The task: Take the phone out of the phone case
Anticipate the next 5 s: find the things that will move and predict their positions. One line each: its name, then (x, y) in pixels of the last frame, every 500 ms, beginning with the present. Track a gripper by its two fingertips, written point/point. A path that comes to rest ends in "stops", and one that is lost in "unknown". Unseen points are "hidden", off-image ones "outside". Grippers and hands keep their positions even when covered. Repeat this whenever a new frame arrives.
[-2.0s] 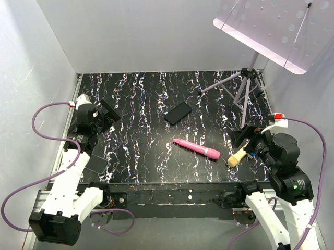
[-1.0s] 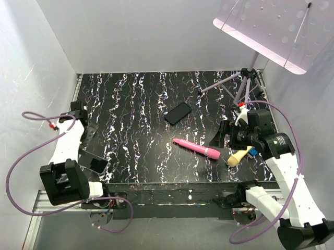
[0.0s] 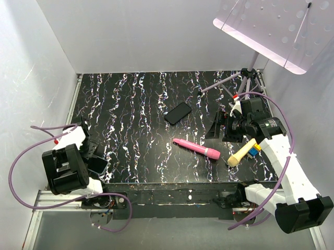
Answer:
phone in clear case: (93, 162) (94, 161) (95, 159) (102, 153) (108, 148) (108, 147) (108, 148) (110, 148) (126, 139) (142, 132) (158, 133)
robot's left gripper: (85, 170)/(94, 154) (87, 168)/(95, 152) (89, 165)/(96, 152) (93, 160)/(101, 147) (101, 152)/(109, 136) (101, 151)/(113, 138) (101, 153)/(112, 143) (105, 151)/(115, 143) (116, 141)/(125, 131) (142, 138)/(145, 124) (150, 137)/(152, 122)
robot's right gripper: (206, 136)/(221, 139) (206, 136)/(221, 139) (206, 135)/(221, 138) (205, 134)/(220, 138) (203, 132)/(217, 136) (202, 132)/(217, 136) (204, 132)/(218, 136) (202, 134)/(219, 137) (179, 134)/(193, 132) (154, 142)/(164, 139) (156, 138)/(157, 138)

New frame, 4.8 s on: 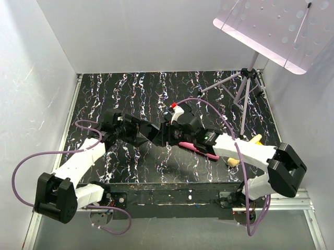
phone in clear case: (149, 131) (167, 136) (173, 148) (173, 154) (173, 145) (171, 130) (168, 122) (168, 119) (171, 116) (172, 116) (173, 114)
robot's left gripper: (148, 137)/(151, 123) (141, 136)/(150, 121) (156, 134)/(166, 135) (171, 155)/(173, 158) (173, 156)/(173, 156) (171, 135)/(172, 135) (168, 126)/(169, 126) (168, 126)/(170, 123) (157, 130)/(158, 129) (160, 132)/(160, 132) (161, 131)/(161, 130)
robot's right gripper: (153, 141)/(162, 138) (166, 137)/(167, 137) (179, 155)/(179, 155) (182, 160)/(182, 159) (183, 159)/(183, 157) (179, 136)/(182, 137) (174, 119)/(174, 122) (171, 112)/(171, 113) (177, 109)/(177, 109) stops

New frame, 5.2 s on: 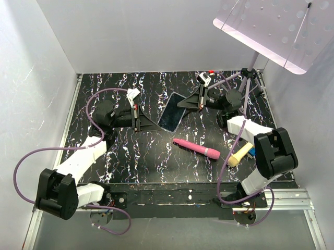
phone in clear case: (173, 112) (172, 96) (170, 90) (167, 86) (167, 90) (167, 96) (168, 98) (168, 101) (169, 99) (169, 100) (171, 97)
robot's left gripper: (161, 128)/(161, 128) (163, 111)/(163, 111) (161, 101)/(160, 101) (162, 100)/(162, 100) (163, 105)/(163, 105) (162, 114)/(161, 113) (165, 112)/(165, 110) (167, 114)/(167, 113) (168, 110)/(168, 109) (166, 114)/(166, 112) (166, 118)/(167, 117)
robot's right gripper: (177, 104)/(176, 105) (176, 89)/(175, 90) (175, 82)/(174, 83) (165, 74)/(165, 75) (164, 80)/(163, 81) (162, 84)/(162, 85) (163, 82)/(162, 83) (163, 88)/(163, 89) (162, 94)/(162, 95) (163, 97)/(164, 97) (165, 93)/(165, 94)

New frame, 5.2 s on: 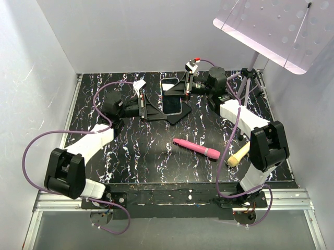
phone in clear case: (171, 96) (171, 96) (174, 97) (176, 93) (177, 92) (177, 92) (177, 90) (176, 86) (174, 85) (172, 84) (167, 82)
robot's left gripper: (167, 117)/(167, 116) (168, 115)/(168, 114) (169, 115)/(169, 115) (171, 111)/(170, 112) (172, 109)/(171, 110) (171, 109)/(171, 111) (171, 107)/(171, 108) (169, 103)/(169, 103) (166, 101)/(167, 100) stops
robot's right gripper: (165, 93)/(165, 94) (165, 93)/(165, 94) (167, 93)/(167, 94) (170, 88)/(170, 89) (171, 86)/(171, 87) (171, 87)/(170, 87) (172, 85)/(171, 85) (171, 81)/(170, 82) (170, 79)/(169, 80) (168, 79)/(168, 80) (161, 77)/(161, 78)

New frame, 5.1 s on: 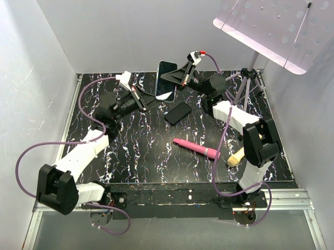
phone in clear case: (166, 81) (162, 86) (170, 90) (172, 93) (173, 94) (173, 95) (172, 95) (172, 95) (171, 95) (169, 96) (169, 97)
robot's left gripper: (163, 99)/(164, 98) (153, 96)/(154, 96) (162, 120)/(164, 120) (168, 117)/(167, 116) (168, 108)/(168, 107) (165, 114)/(165, 112) stops
robot's right gripper: (160, 76)/(159, 77) (152, 77)/(152, 78) (163, 89)/(163, 90) (166, 87)/(166, 88) (167, 89)/(166, 90) (167, 89)/(166, 90) (166, 89)/(166, 90) (166, 90)/(165, 91) (165, 90)/(164, 91) (163, 92)/(163, 92) (162, 92)/(162, 93)

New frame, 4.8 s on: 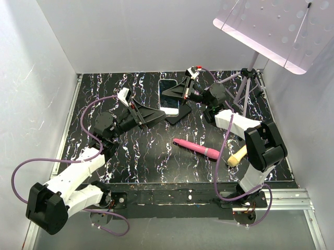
phone in clear case: (169, 97) (169, 97) (168, 97) (167, 97) (165, 97) (164, 100) (164, 98) (164, 97) (164, 97) (162, 100) (164, 96)
robot's left gripper: (165, 115)/(164, 111) (165, 116)/(165, 113) (164, 115)/(164, 111) (163, 115)/(163, 111) (163, 116)/(163, 111) (159, 117)/(159, 112) (159, 115)/(159, 110) (159, 115)/(159, 110) (159, 115)/(159, 110) (157, 115)/(157, 109) (154, 119)/(157, 117)
robot's right gripper: (162, 92)/(162, 93) (162, 92)/(162, 93) (162, 91)/(162, 92) (161, 92)/(160, 93) (159, 92)/(159, 93) (158, 95)/(158, 95) (158, 93)/(158, 94) (158, 93)/(158, 93) (158, 92)/(158, 93) (156, 94)/(156, 95) (158, 91)/(158, 92)

